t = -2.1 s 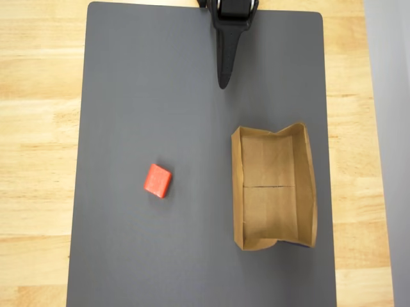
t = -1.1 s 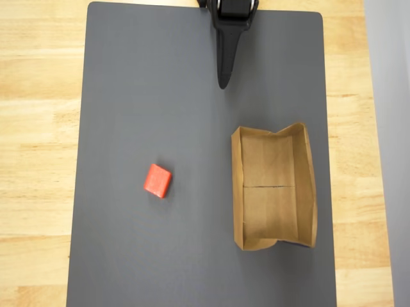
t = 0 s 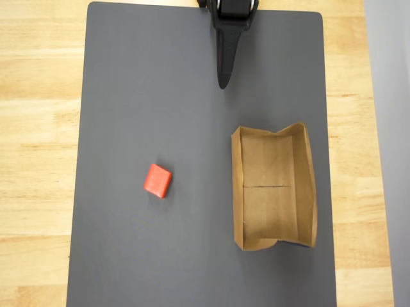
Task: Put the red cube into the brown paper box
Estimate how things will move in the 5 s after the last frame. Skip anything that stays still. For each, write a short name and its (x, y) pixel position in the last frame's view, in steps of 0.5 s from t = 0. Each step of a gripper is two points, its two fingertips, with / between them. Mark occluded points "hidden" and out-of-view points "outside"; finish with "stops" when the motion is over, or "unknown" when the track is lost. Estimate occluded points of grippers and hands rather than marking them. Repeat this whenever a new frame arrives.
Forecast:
black robot gripper: (222, 88)/(223, 85) (222, 88)/(223, 85) (222, 88)/(223, 85) (222, 88)/(223, 85) (222, 88)/(223, 85) (222, 88)/(223, 85) (222, 88)/(223, 85) (221, 88)/(222, 85) (215, 101)/(217, 88) (184, 142)/(190, 106) (138, 196)/(151, 132)

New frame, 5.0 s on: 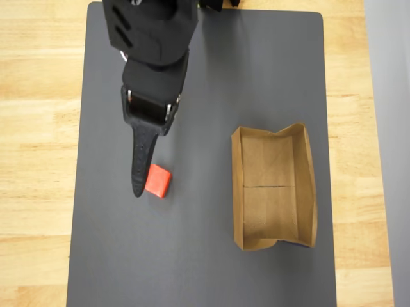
red cube: (158, 181) (158, 181) (158, 181) (161, 174) (162, 171) (161, 173) (162, 187) (163, 202) (179, 217) (223, 207) (256, 190)
black robot gripper: (138, 196)/(151, 132) (140, 205)/(154, 141) (146, 209)/(158, 155) (153, 193)/(161, 158) (155, 185)/(161, 159) (155, 187)/(161, 161) (155, 204)/(160, 175) (154, 222)/(160, 190) (172, 240)/(176, 205) (216, 230)/(218, 196) (251, 212)/(251, 180)

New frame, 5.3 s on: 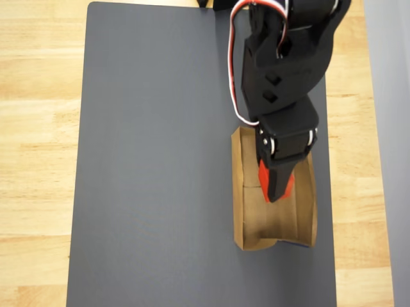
red cube: (276, 180) (278, 173) (241, 198) stops
brown paper box: (274, 187) (274, 187) (265, 185) stops
black robot gripper: (272, 201)/(270, 171) (275, 193)/(273, 164) (279, 216)/(268, 162) (257, 161)/(250, 126) (235, 107)/(233, 90) (218, 66)/(218, 63) (216, 74)/(217, 72) (215, 83)/(215, 80) (214, 88)/(215, 85) stops

